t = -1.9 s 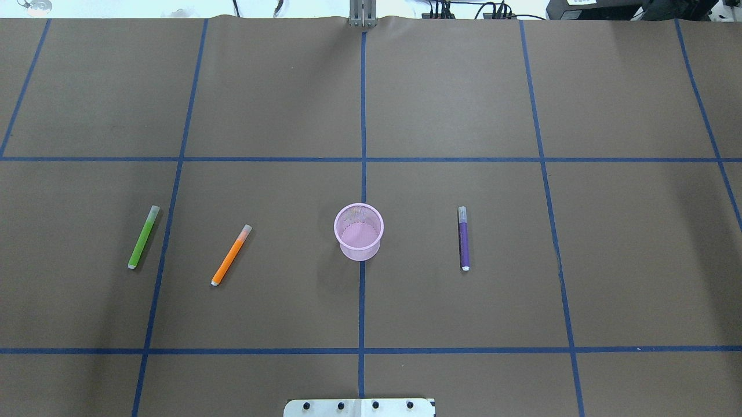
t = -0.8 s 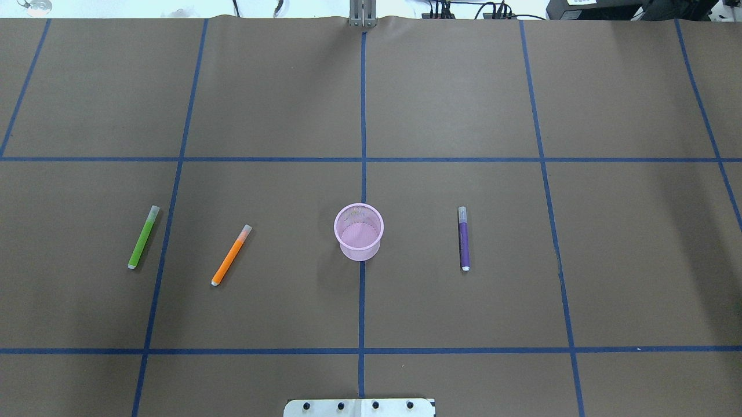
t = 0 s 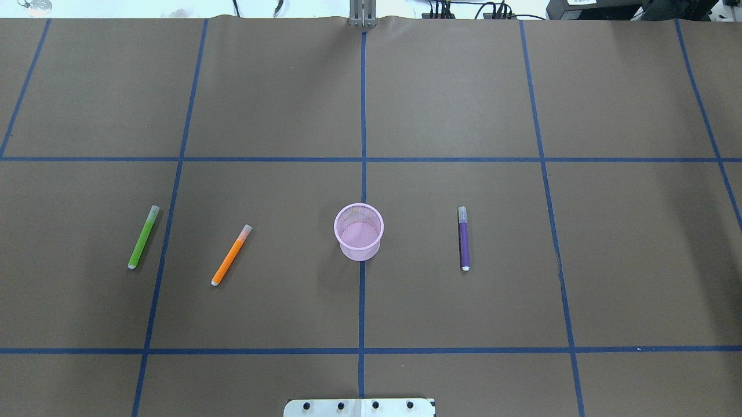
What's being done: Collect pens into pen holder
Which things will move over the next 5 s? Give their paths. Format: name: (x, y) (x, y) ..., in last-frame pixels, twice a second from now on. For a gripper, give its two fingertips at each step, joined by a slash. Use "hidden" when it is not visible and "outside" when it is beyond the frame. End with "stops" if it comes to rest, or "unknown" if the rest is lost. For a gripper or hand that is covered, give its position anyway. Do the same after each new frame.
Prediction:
yellow pen: hidden hidden hidden hidden hidden hidden hidden (740, 206) (690, 154) (602, 100) (487, 109)
robot's right gripper: outside outside outside outside outside outside outside outside (679, 144)/(685, 142) (588, 89)/(593, 85) (482, 91)/(488, 87)

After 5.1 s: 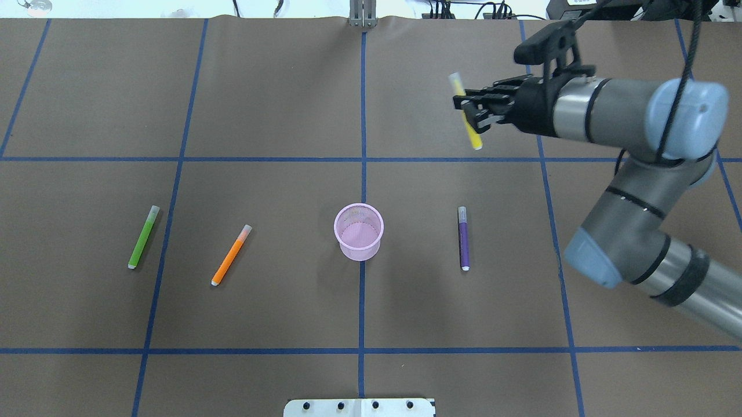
yellow pen: (466, 111) (381, 157) (356, 189) (354, 227) stops
robot's left gripper: outside outside outside outside outside (2, 137)/(38, 148) (94, 181)/(133, 190) (129, 198)/(166, 209) (145, 204)/(165, 210) (145, 207)/(158, 211) (140, 213)/(153, 217)
robot's right gripper: (460, 99)/(466, 94) (364, 148)/(372, 143) (345, 180)/(352, 175) (332, 202)/(356, 186) (328, 185)/(371, 168) (419, 120)/(463, 114) (569, 86)/(613, 75) (672, 97)/(714, 82) (690, 104)/(732, 88) stops

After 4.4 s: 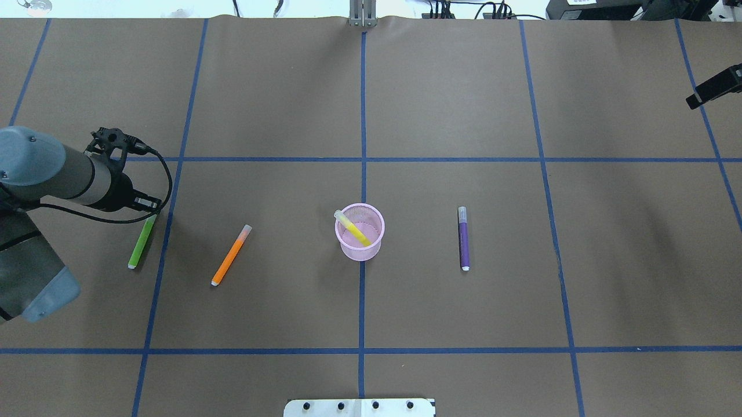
green pen: (144, 237) (143, 238) (141, 239) (140, 240) (139, 239) (138, 239) (140, 237) (197, 209) (264, 193) (339, 192) (370, 199)
robot's left gripper: (147, 206)/(159, 210) (140, 212)/(153, 216) (140, 214)/(154, 218) (141, 215)/(154, 219) (142, 217)/(155, 221) (144, 219)/(155, 222) (151, 217)/(158, 219) (201, 184)/(207, 187) (273, 167)/(278, 172) (362, 172)/(367, 177) (374, 175)/(379, 180)

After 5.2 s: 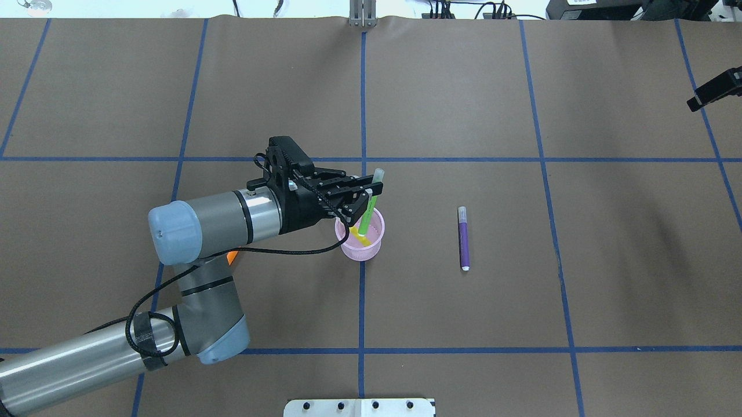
green pen: (371, 203) (368, 211) (365, 219) stops
robot's left gripper: (376, 181)/(382, 187) (370, 180)/(392, 202) (364, 173)/(395, 201) (320, 173)/(361, 199) (236, 165)/(280, 184) (211, 159)/(255, 176) stops
robot's right gripper: (692, 106)/(734, 92) (691, 105)/(733, 91) (682, 99)/(725, 87) (617, 111)/(659, 106) (538, 147)/(582, 145) (478, 183)/(523, 185) (449, 208)/(493, 212) (448, 221)/(484, 224) (455, 230)/(481, 232) (454, 236)/(476, 237) (459, 238)/(472, 238)

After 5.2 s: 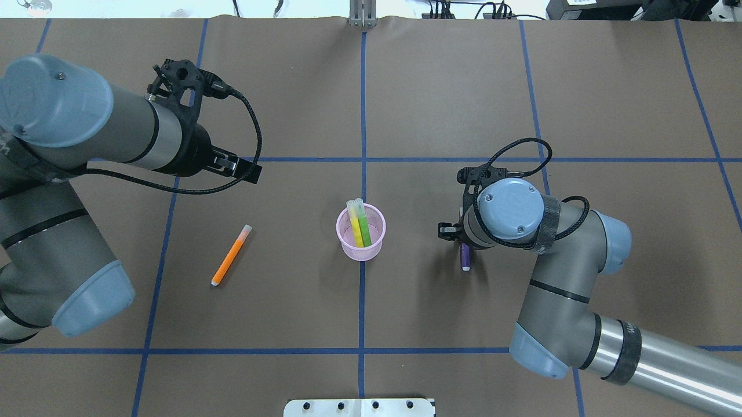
purple pen: (464, 239) (463, 235) (460, 218) (438, 171) (396, 173) (375, 183) hidden (364, 221) stops
robot's left gripper: (211, 157)/(256, 175) (211, 157)/(256, 175) (212, 159)/(257, 176) (211, 164)/(255, 182) (211, 166)/(255, 184) (211, 167)/(254, 184) (211, 167)/(255, 184) (212, 167)/(255, 184) (214, 180)/(257, 195) (225, 219)/(267, 231) (234, 233)/(272, 246)
robot's right gripper: (459, 238)/(472, 238) (459, 237)/(467, 238) (456, 218)/(464, 218) (433, 171)/(442, 170) (389, 173)/(398, 171) (369, 182)/(378, 181) (360, 193)/(371, 191) (338, 199)/(379, 191) (371, 162)/(418, 155) (480, 112)/(526, 109) (602, 85)/(647, 74)

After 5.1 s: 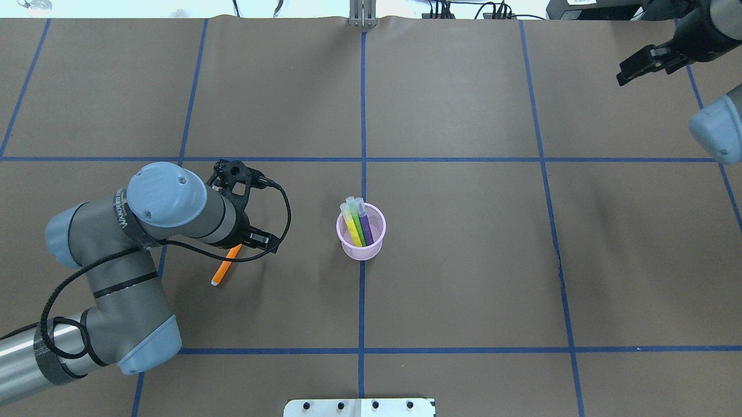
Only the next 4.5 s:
orange pen: (232, 255) (232, 255) (232, 255) (232, 256) (233, 257) (259, 240) (305, 214) (355, 192) (373, 187) (371, 216)
robot's left gripper: (235, 233)/(271, 246) (234, 235)/(264, 247) (230, 239)/(255, 249) (232, 242)/(250, 249) (236, 245)/(243, 248) (253, 233)/(261, 236) (313, 195)/(320, 199) (358, 177)/(364, 182) (376, 173)/(382, 177) (368, 174)/(380, 184)
robot's right gripper: (620, 81)/(664, 69) (680, 77)/(723, 63) (690, 82)/(731, 68) (691, 84)/(733, 69) (692, 85)/(734, 70) (695, 88)/(737, 74) (735, 114)/outside outside outside outside

